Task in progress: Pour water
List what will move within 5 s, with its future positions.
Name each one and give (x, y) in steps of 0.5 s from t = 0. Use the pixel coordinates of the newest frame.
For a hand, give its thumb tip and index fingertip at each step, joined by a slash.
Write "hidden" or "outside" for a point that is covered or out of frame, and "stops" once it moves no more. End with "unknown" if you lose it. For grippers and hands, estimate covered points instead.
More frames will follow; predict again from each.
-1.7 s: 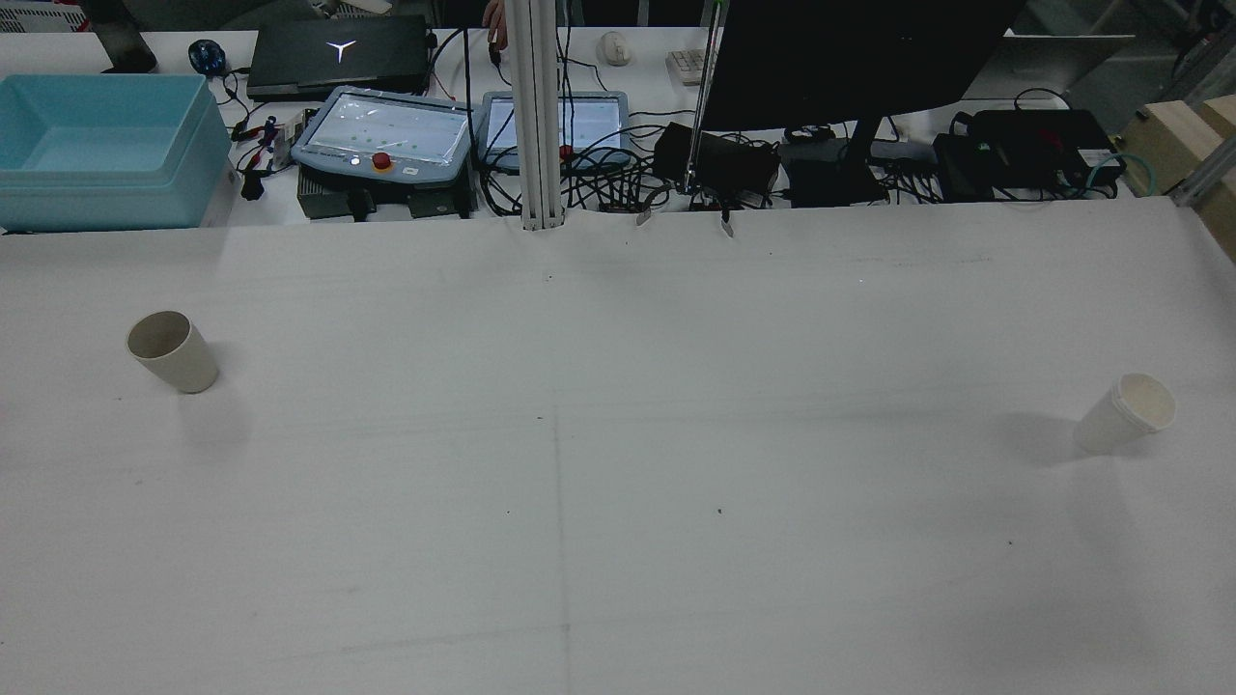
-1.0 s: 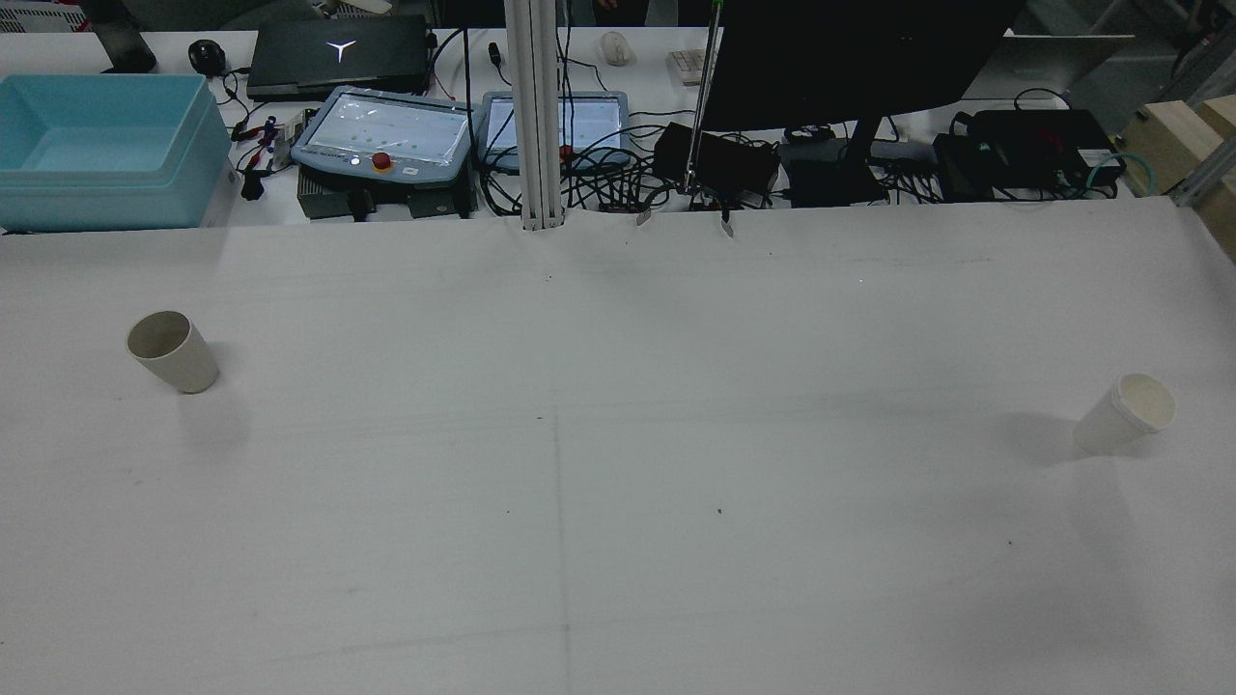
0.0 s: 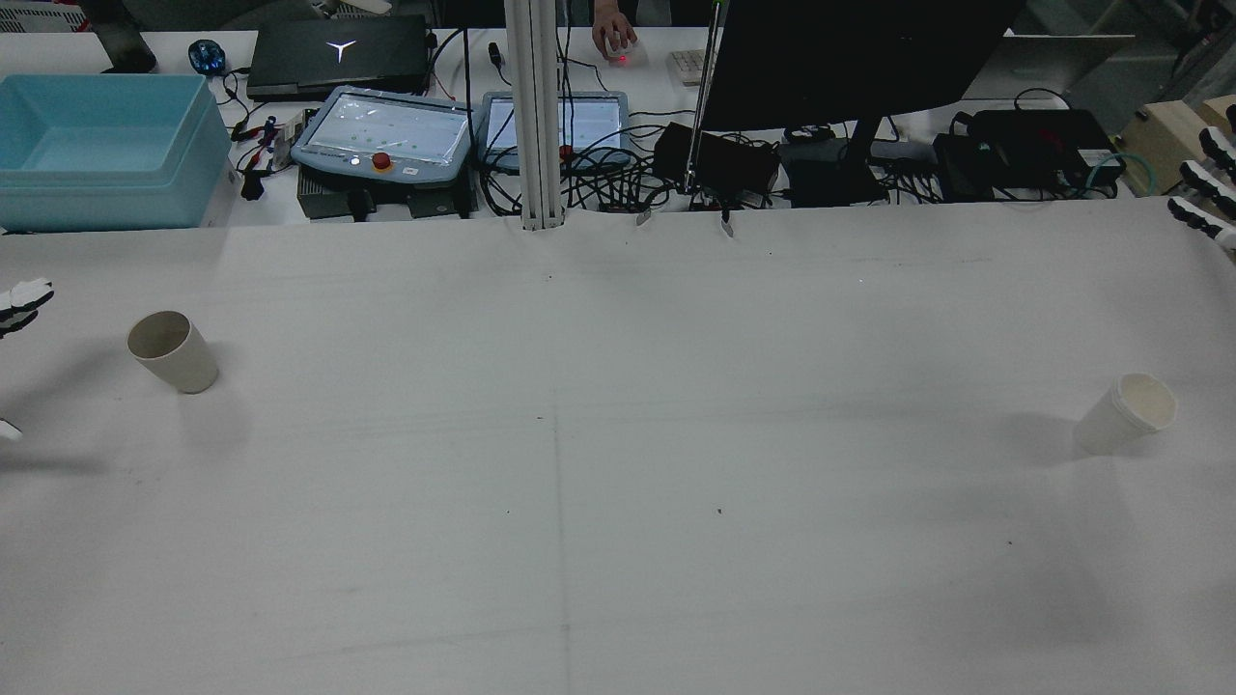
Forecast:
left robot hand: (19, 434)/(52, 284) (72, 428)/(116, 280) (94, 427)/(138, 289) (137, 422)/(166, 286) (172, 419)/(187, 279) (190, 405)/(200, 289) (206, 390)/(213, 302) (218, 376)/(222, 314) (207, 371)/(209, 319) stops
right robot hand: (1217, 237)/(1205, 129) (1207, 243)/(1190, 136) (1200, 245)/(1184, 139) (1201, 247)/(1184, 139) (1205, 249)/(1186, 141) (1215, 253)/(1195, 145) (1226, 257)/(1206, 149) (1234, 265)/(1218, 158) (1234, 314)/(1234, 210) (1234, 406)/(1234, 290) (1202, 418)/(1199, 301)

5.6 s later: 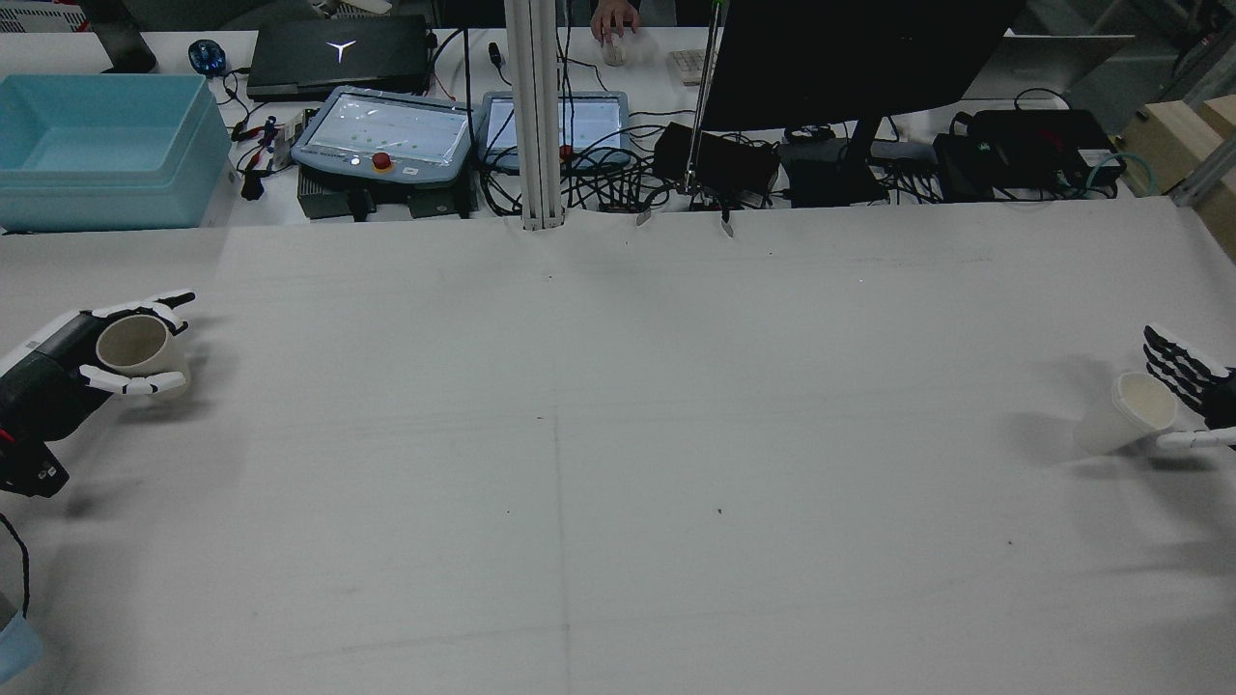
beige paper cup: (143, 357) (132, 363) (125, 366) (126, 370) (128, 375) (210, 385) (373, 374) (507, 348) (577, 333) (581, 326) (568, 309)
white paper cup: (1126, 413) (1127, 412) (1128, 413) (1132, 406) (1137, 397) (1172, 323) (1211, 175) (1110, 64) (916, 48) (721, 185) (748, 187)
left robot hand: (183, 378)/(183, 326) (171, 384)/(171, 331) (163, 387)/(163, 335) (164, 391)/(165, 339) (167, 394)/(169, 344) (248, 408)/(250, 357) (409, 402)/(412, 346) (539, 381)/(549, 321) (602, 368)/(623, 307) (593, 364)/(628, 301) (599, 343)/(616, 281)
right robot hand: (1157, 440)/(1147, 326) (1132, 452)/(1119, 335) (1113, 453)/(1101, 338) (1114, 441)/(1094, 343) (1121, 426)/(1090, 351) (1155, 352)/(1126, 280) (1210, 208)/(1180, 115) (1102, 107)/(1076, 16) (885, 105)/(870, 29) (719, 254)/(705, 141) (739, 250)/(728, 151)

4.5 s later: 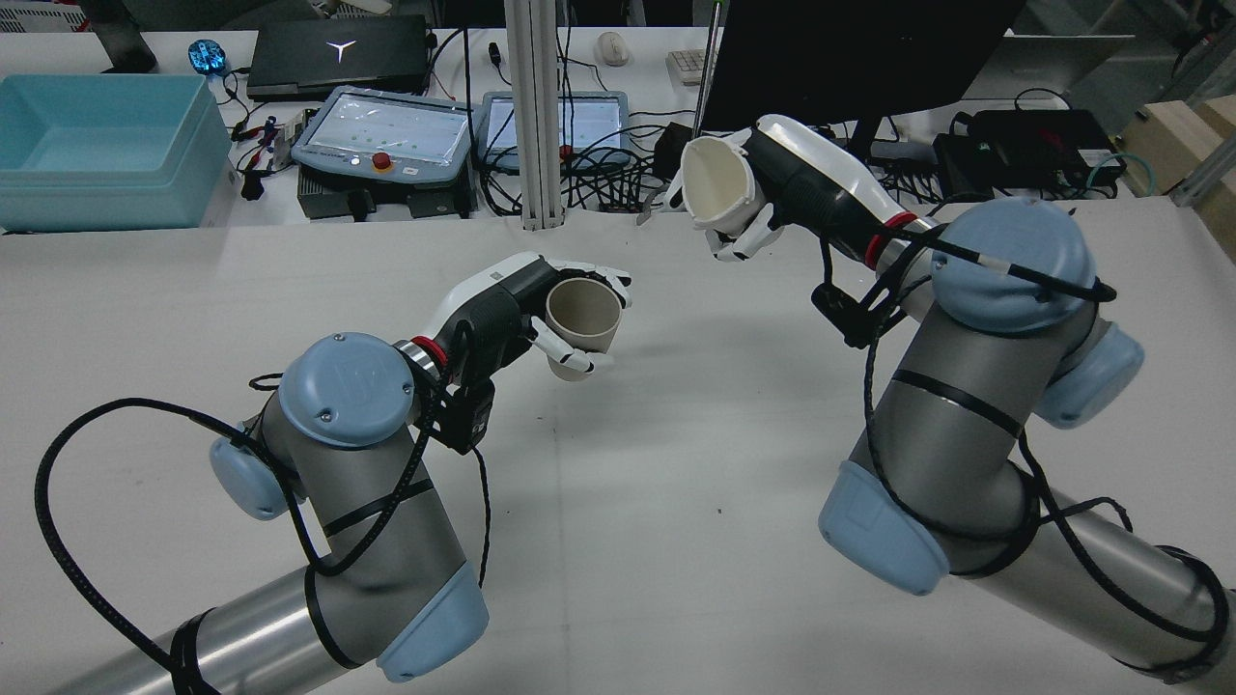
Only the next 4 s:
beige paper cup: (581, 326) (574, 314) (484, 238) (286, 191) (194, 255) (111, 313) (74, 342) (48, 353) (43, 365)
white paper cup: (722, 183) (727, 197) (1038, 57) hidden hidden (1124, 274) (1115, 293) (1122, 290) (1049, 321)
left robot hand: (591, 365)/(628, 301) (605, 349)/(622, 286) (521, 271)/(534, 204) (324, 225)/(334, 152) (229, 289)/(236, 219) (144, 346)/(148, 280) (109, 373)/(114, 309) (86, 382)/(86, 322) (81, 394)/(81, 334)
right robot hand: (720, 253)/(707, 139) (720, 259)/(710, 158) (992, 128)/(977, 45) outside outside (1099, 314)/(1067, 233) (1084, 317)/(1079, 221) (1093, 295)/(1111, 200) (1106, 307)/(1117, 195)

